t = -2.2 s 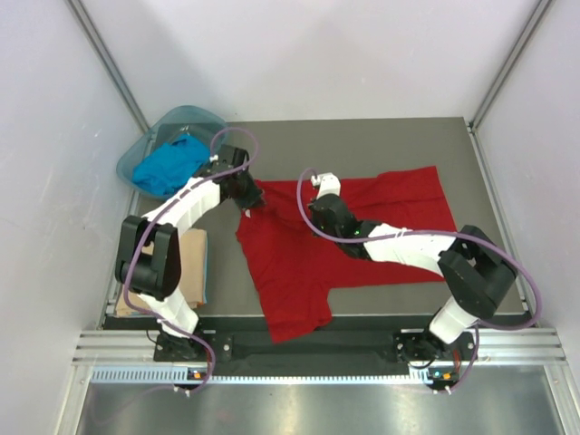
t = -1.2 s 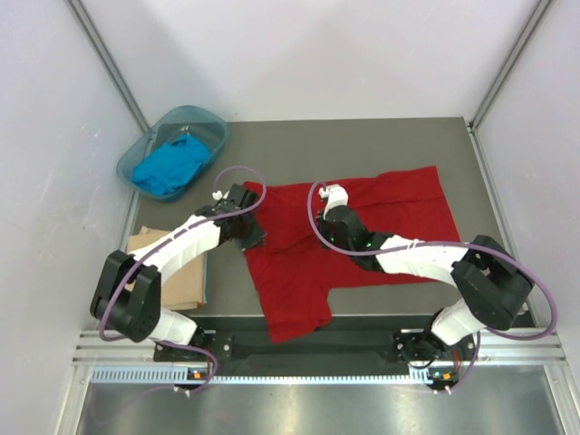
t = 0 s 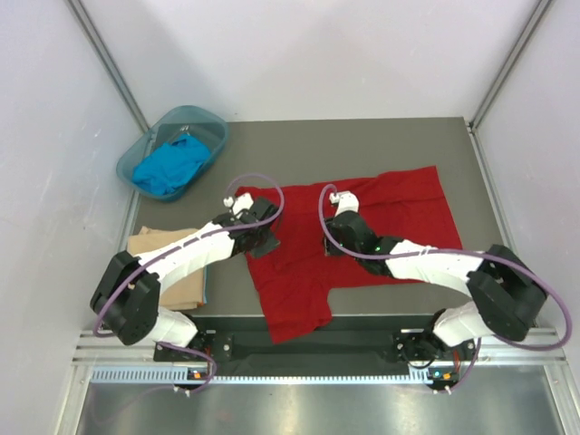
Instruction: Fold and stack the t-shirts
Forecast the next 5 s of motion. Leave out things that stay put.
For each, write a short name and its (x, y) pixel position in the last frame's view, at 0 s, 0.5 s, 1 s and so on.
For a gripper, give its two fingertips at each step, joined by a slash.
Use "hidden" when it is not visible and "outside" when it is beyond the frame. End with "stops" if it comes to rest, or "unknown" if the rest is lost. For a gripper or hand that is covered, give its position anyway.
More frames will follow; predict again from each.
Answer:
robot's left gripper: (268, 250)/(274, 247) (252, 216)/(258, 213) (262, 202)/(267, 199) (261, 201)/(265, 199) (256, 198)/(262, 196) (263, 202)/(269, 199) (260, 201)/(266, 198) (258, 201)/(264, 198) (256, 199)/(262, 196) (254, 197)/(260, 194) (256, 190)/(263, 187)
robot's right gripper: (324, 240)/(333, 238) (401, 187)/(410, 193) (438, 199)/(444, 207) (442, 199)/(447, 206) (441, 197)/(446, 203) (444, 188)/(449, 195) (442, 191)/(446, 198) (444, 198)/(444, 198) (451, 201)/(451, 201) (452, 203)/(452, 203) (453, 180)/(460, 189)

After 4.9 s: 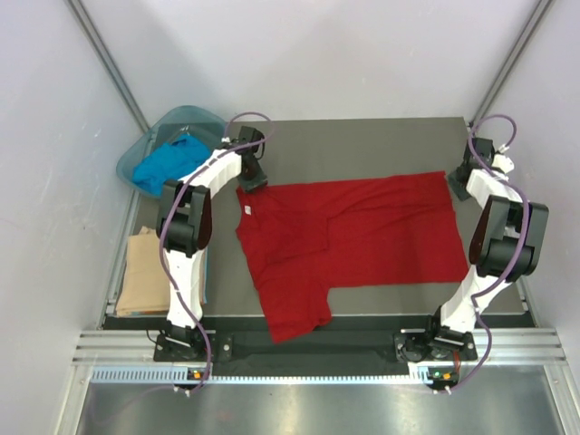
red t-shirt: (342, 243) (342, 243) (342, 243) (342, 243) (342, 243) (343, 243) (343, 243) (343, 243) (343, 243) (343, 240) (345, 227)
robot's left gripper: (255, 193)/(262, 189) (265, 188)/(271, 185) (262, 188)/(268, 185) (257, 183)/(263, 180) (256, 177)/(262, 174) (250, 187)/(260, 182) (247, 190)/(258, 186) (245, 182)/(257, 177) (247, 193)/(256, 189) (256, 185)/(256, 185) (267, 165)/(269, 165)
robot's right gripper: (453, 185)/(459, 194) (443, 167)/(450, 176) (442, 170)/(448, 179) (447, 175)/(447, 175) (452, 175)/(452, 175) (451, 174)/(451, 174) (451, 175)/(451, 175) (453, 175)/(453, 175) (453, 176)/(453, 176) (456, 175)/(456, 175) (464, 171)/(464, 171)

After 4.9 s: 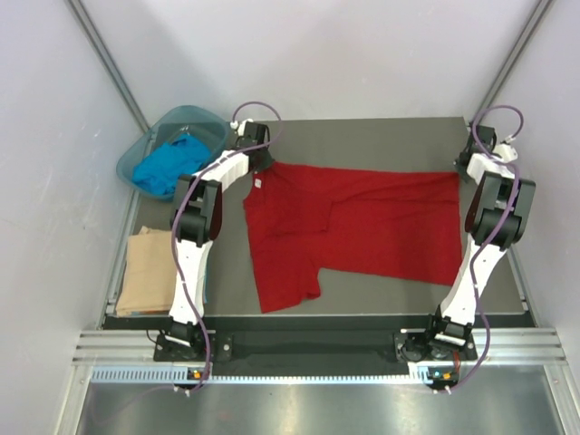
robot's left gripper: (267, 165)/(267, 165) (257, 159)/(268, 154) (260, 204)/(268, 200) (266, 221)/(271, 218) (267, 223)/(269, 221) (268, 217)/(268, 217) (267, 221)/(267, 221) (267, 221)/(267, 221) (265, 224)/(265, 224) (263, 235)/(268, 232) (266, 232)/(269, 231)
robot's right gripper: (463, 173)/(463, 173) (460, 155)/(468, 167) (406, 163)/(415, 169) (354, 201)/(361, 203) (355, 199)/(363, 202) (356, 199)/(363, 202) (334, 208)/(345, 211) (323, 222)/(332, 225) (325, 224)/(332, 227) stops

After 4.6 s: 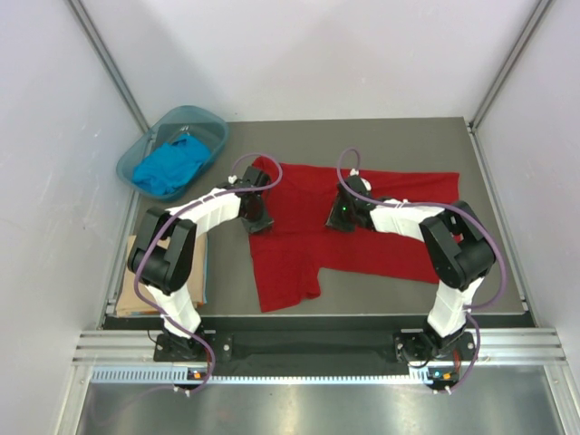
robot's left gripper: (264, 233)/(269, 231) (266, 233)/(269, 232) (268, 231)/(268, 231) (267, 228)/(267, 228) (269, 229)/(269, 229) (274, 239)/(274, 239) (268, 241)/(270, 241) (261, 243)/(273, 241) (246, 284)/(258, 280) (249, 303)/(259, 297) (257, 308)/(263, 306)
robot's right gripper: (326, 224)/(330, 226) (327, 225)/(328, 226) (328, 226)/(328, 226) (327, 222)/(327, 222) (328, 220)/(328, 220) (329, 223)/(329, 223) (331, 227)/(331, 227) (339, 227)/(347, 229) (353, 244)/(363, 247) (356, 245)/(366, 248) (363, 245)/(372, 248)

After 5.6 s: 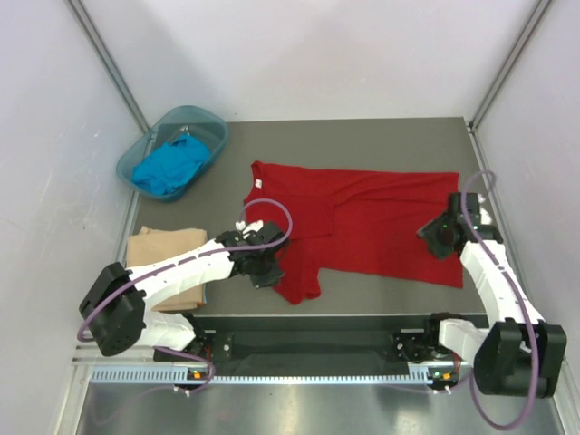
red t-shirt: (346, 227) (347, 225) (349, 224) (351, 220) (354, 214) (354, 207) (354, 205) stops
robot's left gripper: (276, 284)/(276, 284) (275, 272)/(275, 272) (277, 262)/(277, 262) (273, 251)/(273, 251) (253, 214)/(253, 214) (256, 190)/(256, 190) (260, 184)/(260, 184) (258, 185)/(258, 185) (257, 182)/(257, 182) (259, 184)/(259, 184) (262, 179)/(262, 179)
robot's right gripper: (420, 238)/(429, 249) (464, 269)/(469, 281) (458, 281)/(462, 292) (463, 283)/(463, 283) (463, 260)/(463, 260) (466, 228)/(466, 228) (462, 218)/(462, 218) (456, 214)/(456, 214) (457, 211)/(457, 211) (456, 203)/(459, 209) (450, 202)/(453, 206)

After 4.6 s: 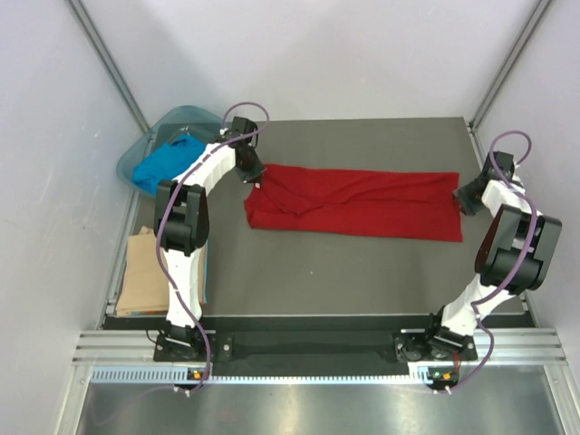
robot's left gripper: (260, 182)/(260, 182) (262, 178)/(262, 178) (266, 177)/(266, 177) (269, 178)/(269, 178) (269, 178)/(269, 178) (269, 178)/(269, 178) (270, 172)/(270, 172) (270, 171)/(270, 171) (269, 172)/(269, 172) (278, 166)/(278, 166) (265, 162)/(273, 157)
robot's right gripper: (455, 201)/(460, 208) (450, 205)/(453, 210) (456, 200)/(463, 206) (451, 204)/(457, 208) (452, 207)/(453, 208) (457, 206)/(457, 206) (461, 209)/(461, 209) (464, 208)/(464, 208) (465, 208)/(465, 208) (456, 193)/(466, 199) (354, 180)/(364, 178)

